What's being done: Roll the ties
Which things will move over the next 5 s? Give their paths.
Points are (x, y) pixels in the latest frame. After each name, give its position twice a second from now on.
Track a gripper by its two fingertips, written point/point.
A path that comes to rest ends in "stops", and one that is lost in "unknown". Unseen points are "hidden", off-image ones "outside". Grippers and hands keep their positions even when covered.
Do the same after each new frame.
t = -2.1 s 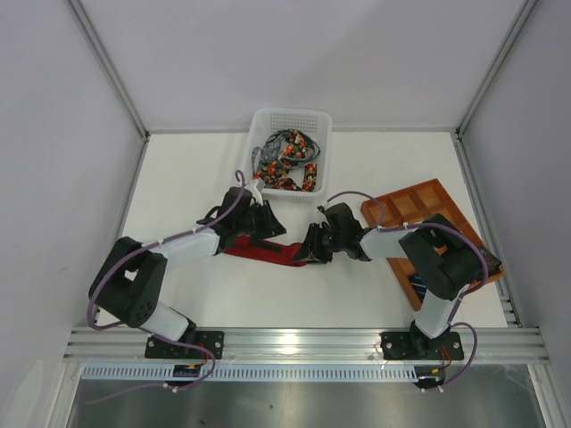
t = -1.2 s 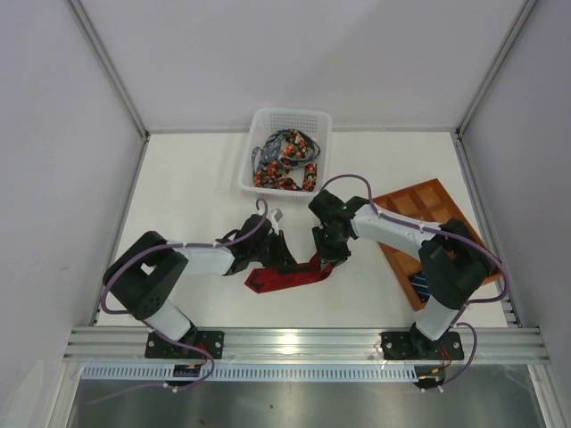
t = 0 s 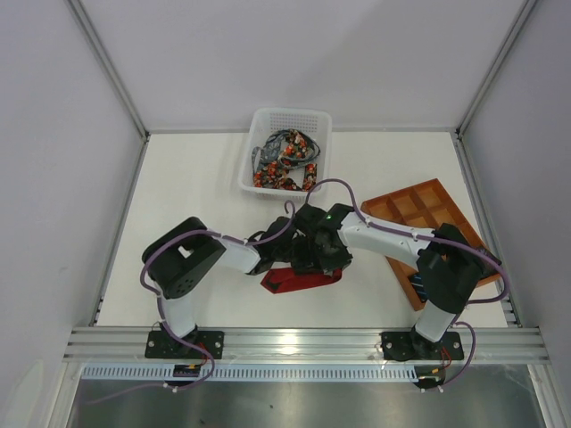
robot's left gripper: (328, 268)/(328, 268) (326, 269)/(326, 269) (317, 269)/(319, 268) (298, 268)/(299, 268) (283, 261)/(284, 261) (289, 260)/(291, 259) (310, 244)/(312, 245) (307, 252)/(310, 252) (308, 254)/(310, 255) stops
robot's right gripper: (332, 273)/(340, 270) (321, 275)/(336, 269) (318, 273)/(333, 267) (313, 275)/(328, 268) (300, 278)/(315, 272) (317, 264)/(332, 262) (333, 296)/(333, 296) (322, 294)/(322, 294) (315, 288)/(315, 288) (311, 284)/(311, 284) (312, 274)/(312, 274)

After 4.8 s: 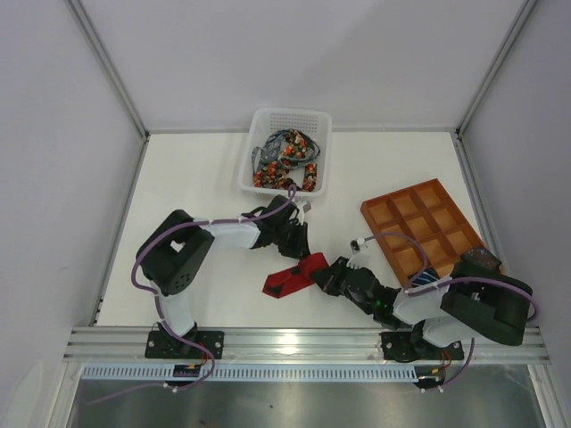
robot's left gripper: (308, 259)/(310, 259) (298, 256)/(301, 256) (292, 261)/(295, 261) (281, 261)/(285, 261) (280, 252)/(283, 252) (291, 252)/(294, 251) (296, 257)/(299, 257) (299, 258)/(302, 258) (287, 256)/(294, 255) (283, 244)/(288, 244) (300, 265)/(303, 266)
robot's right gripper: (311, 273)/(311, 273) (320, 283)/(320, 283) (326, 286)/(326, 286) (312, 269)/(312, 269) (314, 279)/(314, 279) (311, 278)/(311, 278) (303, 274)/(303, 274) (300, 273)/(300, 273) (307, 275)/(307, 275) (322, 269)/(322, 269) (318, 244)/(333, 246)

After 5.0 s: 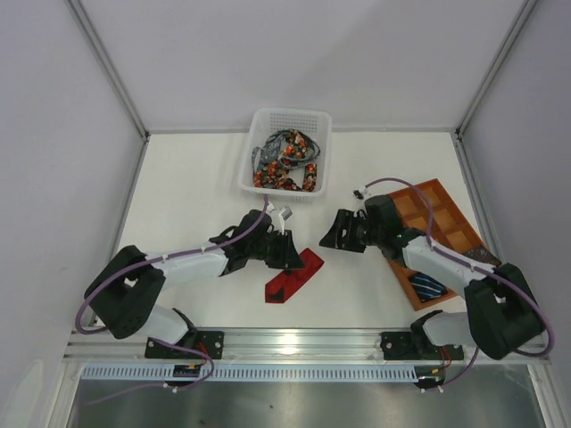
robot's left gripper: (300, 264)/(304, 265) (299, 268)/(303, 268) (297, 274)/(300, 274) (296, 278)/(299, 279) (298, 279)/(302, 279) (299, 280)/(302, 280) (298, 282)/(301, 282) (288, 275)/(294, 276) (285, 277)/(288, 277) (290, 296)/(292, 296) (285, 283)/(286, 283)
robot's right gripper: (320, 243)/(334, 246) (311, 257)/(324, 256) (306, 262)/(317, 260) (302, 267)/(310, 264) (300, 261)/(310, 256) (297, 269)/(303, 265) (299, 272)/(303, 269) (299, 271)/(305, 269) (308, 258)/(322, 257) (310, 255)/(325, 255) (311, 259)/(325, 259)

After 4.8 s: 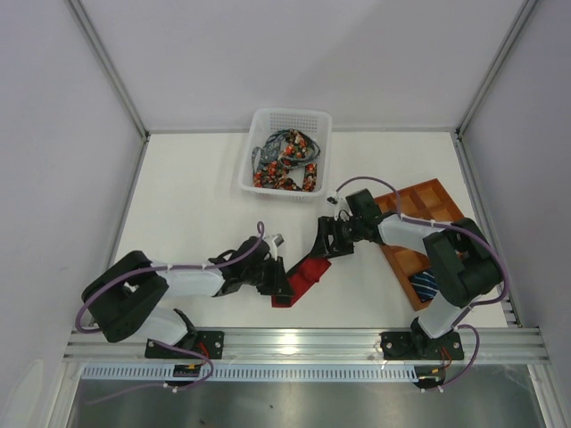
red tie: (301, 280) (291, 271) stops
robot's left gripper: (291, 292)/(292, 292) (275, 278)/(279, 278) (276, 243)/(276, 243) (282, 248)/(282, 248) (292, 259)/(292, 259) (283, 251)/(285, 251) (294, 254)/(296, 254) (306, 263)/(308, 263) (301, 268)/(303, 268) (298, 275)/(299, 275) (296, 278)/(297, 278)
robot's right gripper: (310, 256)/(325, 256) (315, 254)/(332, 255) (334, 277)/(334, 277) (318, 283)/(318, 283) (304, 275)/(304, 275) (310, 279)/(310, 279) (321, 249)/(345, 252) (308, 247)/(324, 246) (305, 256)/(319, 256) (303, 259)/(315, 260) (296, 262)/(306, 261)

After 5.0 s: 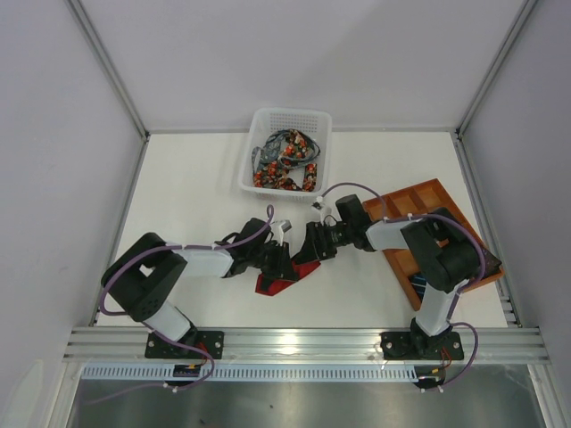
red tie: (287, 272) (286, 273) (284, 274) (278, 279) (277, 280) (275, 280) (273, 280) (270, 280) (268, 279) stops
robot's left gripper: (296, 278)/(297, 278) (294, 278)/(296, 279) (291, 280)/(293, 280) (285, 273)/(288, 274) (277, 272)/(280, 272) (278, 273)/(280, 273) (271, 271)/(273, 271) (253, 275)/(254, 275) (249, 272)/(249, 272) (251, 271)/(251, 271) (244, 276)/(245, 275)
robot's right gripper: (295, 263)/(305, 261) (293, 266)/(300, 264) (295, 268)/(298, 267) (288, 268)/(292, 266) (290, 274)/(297, 271) (285, 278)/(299, 272) (278, 279)/(294, 273) (273, 281)/(289, 275) (264, 280)/(280, 274) (256, 280)/(270, 275) (250, 281)/(264, 278)

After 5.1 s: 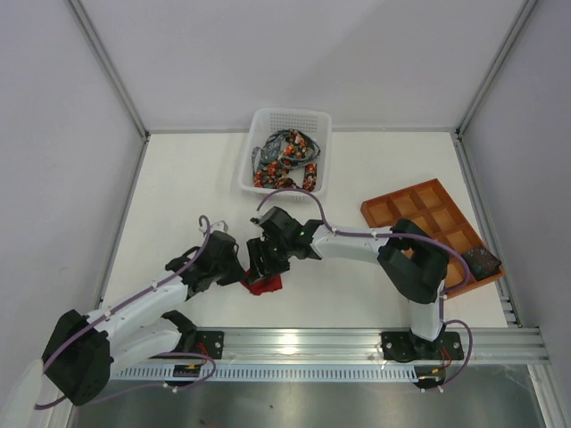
red tie: (262, 281) (264, 280) (266, 276) (263, 277) (261, 278) (260, 277) (258, 276) (255, 275) (252, 275) stops
robot's left gripper: (243, 273)/(244, 273) (257, 264)/(259, 264) (261, 274)/(262, 273) (254, 278)/(255, 277) (251, 281)/(252, 281) (249, 278)/(253, 277) (244, 258)/(250, 256) (248, 257)/(251, 256) (237, 258)/(248, 255) (230, 262)/(230, 262) (233, 275)/(233, 275)
robot's right gripper: (251, 280)/(264, 277) (257, 272)/(271, 269) (278, 268)/(295, 267) (270, 276)/(286, 276) (258, 283)/(272, 282) (256, 283)/(270, 280) (256, 281)/(270, 279) (253, 278)/(266, 276) (251, 276)/(263, 274) (250, 275)/(261, 273) (248, 274)/(258, 273)

